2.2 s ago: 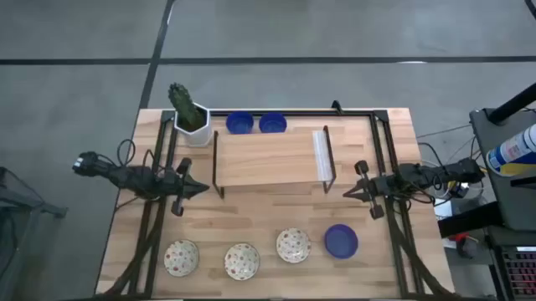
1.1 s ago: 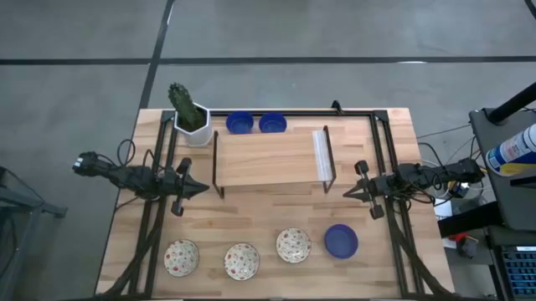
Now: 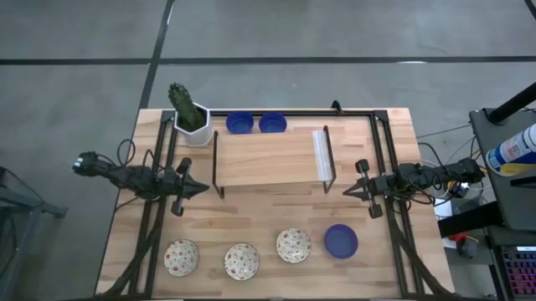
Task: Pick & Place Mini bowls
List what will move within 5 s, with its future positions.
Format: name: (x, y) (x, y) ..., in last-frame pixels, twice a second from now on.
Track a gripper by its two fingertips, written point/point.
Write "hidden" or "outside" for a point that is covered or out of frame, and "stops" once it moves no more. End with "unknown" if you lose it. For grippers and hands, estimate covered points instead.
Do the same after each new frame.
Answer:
robot's left gripper: (210, 190)/(210, 190) (210, 190)/(210, 190) (210, 190)/(210, 190) (210, 190)/(210, 190) (210, 190)/(210, 190) (210, 190)/(210, 190) (209, 186)/(209, 186) (205, 181)/(205, 181) (210, 173)/(208, 180) (226, 141)/(230, 151) (230, 104)/(238, 111)
robot's right gripper: (342, 194)/(342, 194) (343, 194)/(343, 194) (347, 189)/(347, 189) (349, 188)/(349, 188) (350, 188)/(350, 188) (333, 198)/(333, 198) (323, 200)/(323, 200) (319, 192)/(319, 191) (313, 195)/(313, 195) (309, 198)/(309, 198) (310, 204)/(310, 204)

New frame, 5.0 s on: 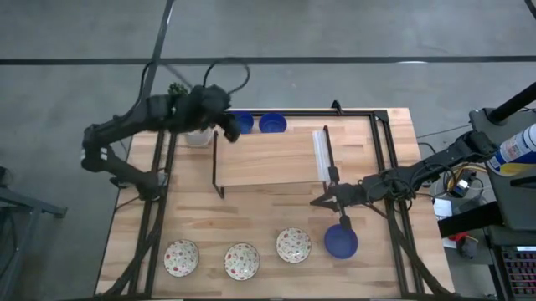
robot's left gripper: (230, 104)/(238, 111) (237, 86)/(245, 90) (243, 96)/(250, 100) (239, 103)/(246, 106) (240, 113)/(247, 116) (240, 120)/(247, 124) (242, 122)/(248, 125) (245, 119)/(252, 121) (246, 120)/(253, 121) (244, 123)/(251, 125) (247, 124)/(247, 124)

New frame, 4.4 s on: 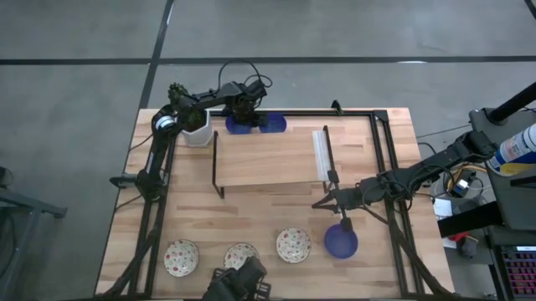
blue mini bowl: (239, 123) (238, 121) (236, 120) (235, 118) hidden hidden hidden hidden (256, 171) (238, 159) (237, 157)
robot's left gripper: (244, 123)/(251, 125) (247, 124)/(247, 124) (246, 122)/(246, 122) (246, 117)/(246, 117) (249, 108)/(249, 108) (260, 113)/(260, 113) (272, 135)/(272, 135) (265, 165)/(265, 165) (260, 190)/(260, 190) (240, 174)/(240, 174) (243, 172)/(243, 172)

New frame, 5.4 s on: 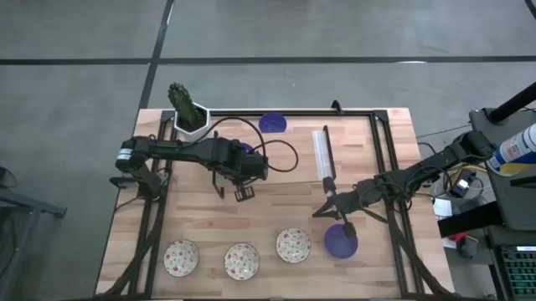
robot's left gripper: (243, 173)/(244, 173) (243, 172)/(245, 176) (255, 169)/(257, 174) (261, 175)/(262, 181) (237, 178)/(236, 184) (224, 174)/(223, 181) (223, 174)/(222, 180) (222, 173)/(221, 180) (217, 173)/(216, 179) (212, 172)/(211, 178) (212, 173)/(210, 179)
robot's right gripper: (312, 216)/(312, 216) (312, 216)/(312, 216) (311, 215)/(311, 215) (303, 188)/(303, 186) (300, 153)/(301, 145) (289, 120)/(292, 113) (281, 101)/(284, 97) (284, 104)/(287, 102) (282, 108)/(286, 107) (281, 115)/(285, 113) (283, 120)/(287, 118)

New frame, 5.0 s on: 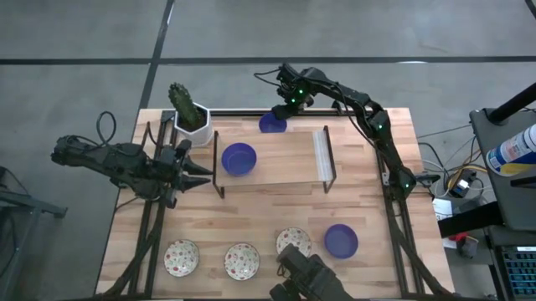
blue mini bowl: (272, 124) (272, 124) (272, 124) (273, 126) (275, 128) (273, 124) (274, 113) (274, 115) (278, 158) (284, 207) (280, 218)
robot's left gripper: (212, 173)/(210, 179) (212, 173)/(210, 179) (212, 173)/(210, 179) (212, 173)/(210, 179) (212, 173)/(210, 179) (218, 176)/(217, 182) (218, 177)/(217, 183) (220, 181)/(220, 187) (225, 192)/(223, 199) (235, 196)/(233, 202) (241, 215)/(239, 221)
robot's right gripper: (283, 120)/(287, 118) (283, 123)/(287, 122) (282, 123)/(286, 122) (284, 127)/(288, 125) (284, 127)/(286, 126) (282, 121)/(282, 121) (281, 102)/(281, 102) (283, 107)/(283, 107) (284, 143)/(284, 143) (286, 192)/(286, 192) (275, 214)/(275, 214)

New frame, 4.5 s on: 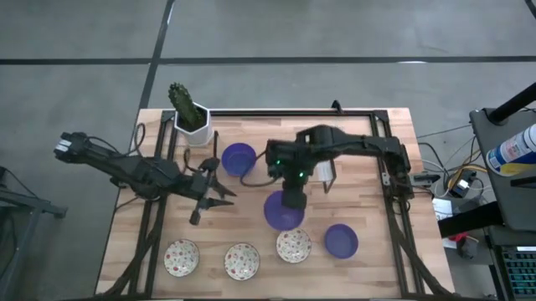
blue mini bowl: (284, 210) (279, 219) (275, 228) (271, 237) (267, 232) (264, 226) (250, 215) (240, 170) (239, 143) (239, 148) (239, 151)
robot's left gripper: (236, 196)/(234, 203) (242, 217)/(239, 223) (251, 229)/(248, 235) (254, 237)/(251, 242) (254, 237)/(250, 242) (250, 237)/(250, 237) (240, 230)/(240, 230) (238, 187)/(238, 187) (240, 161)/(240, 161) (241, 166)/(241, 166) (239, 168)/(239, 168)
robot's right gripper: (285, 194)/(285, 194) (275, 216)/(275, 216) (270, 222)/(270, 222) (268, 221)/(268, 221) (265, 220)/(265, 220) (257, 213)/(257, 212) (257, 205)/(256, 197) (276, 197)/(273, 185) (285, 205)/(284, 193) (287, 207)/(286, 196) (287, 210)/(285, 199)

